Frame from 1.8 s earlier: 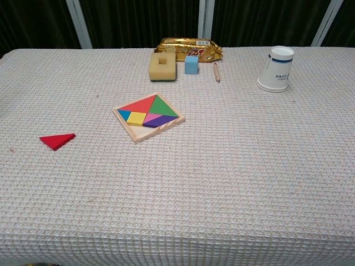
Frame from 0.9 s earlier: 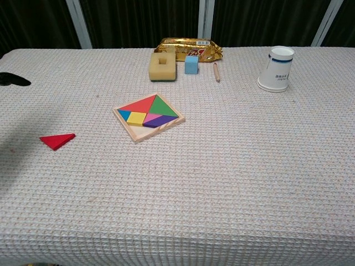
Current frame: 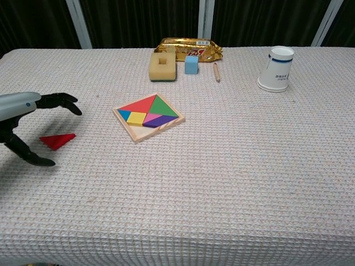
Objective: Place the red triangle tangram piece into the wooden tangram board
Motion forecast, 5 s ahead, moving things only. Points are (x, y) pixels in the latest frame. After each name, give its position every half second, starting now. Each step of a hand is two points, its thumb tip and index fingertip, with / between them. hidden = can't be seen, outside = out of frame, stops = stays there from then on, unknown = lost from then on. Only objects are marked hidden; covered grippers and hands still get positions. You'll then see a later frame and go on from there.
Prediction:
red triangle tangram piece: (57, 141) (57, 141) (57, 141) (57, 141) (57, 141) (57, 140) (57, 140) (60, 136) (77, 126) (112, 125) (130, 129)
five-fingered robot hand: (54, 164)/(80, 114) (51, 160)/(72, 121) (54, 154)/(70, 126) (55, 154)/(68, 131) (56, 152)/(67, 131) (57, 152)/(66, 132) (57, 151)/(64, 132) (61, 147)/(67, 129) (77, 137)/(84, 119) (111, 136)/(119, 118) (129, 140)/(137, 123)

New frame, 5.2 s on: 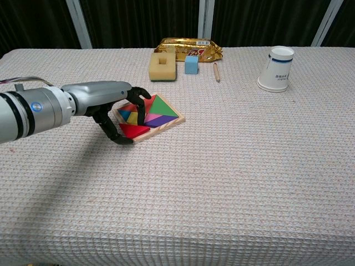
red triangle tangram piece: (133, 130) (136, 125) (138, 123) (140, 122) (143, 123) (145, 125) (144, 125) stops
five-fingered robot hand: (132, 141)/(140, 124) (135, 136)/(143, 119) (137, 134)/(145, 117) (140, 133)/(146, 116) (143, 133)/(148, 116) (145, 135)/(150, 119) (146, 134)/(151, 119) (147, 129)/(155, 114) (152, 125)/(164, 97) (156, 128)/(170, 85) (158, 128)/(170, 86)

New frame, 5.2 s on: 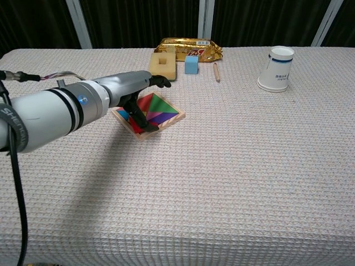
five-fingered robot hand: (158, 129)/(170, 86) (160, 129)/(170, 87) (162, 127)/(170, 86) (161, 124)/(169, 84) (162, 121)/(171, 81) (148, 118)/(158, 77) (128, 117)/(140, 76) (129, 121)/(141, 81) (135, 120)/(147, 79) (141, 113)/(152, 73) (147, 115)/(157, 76)

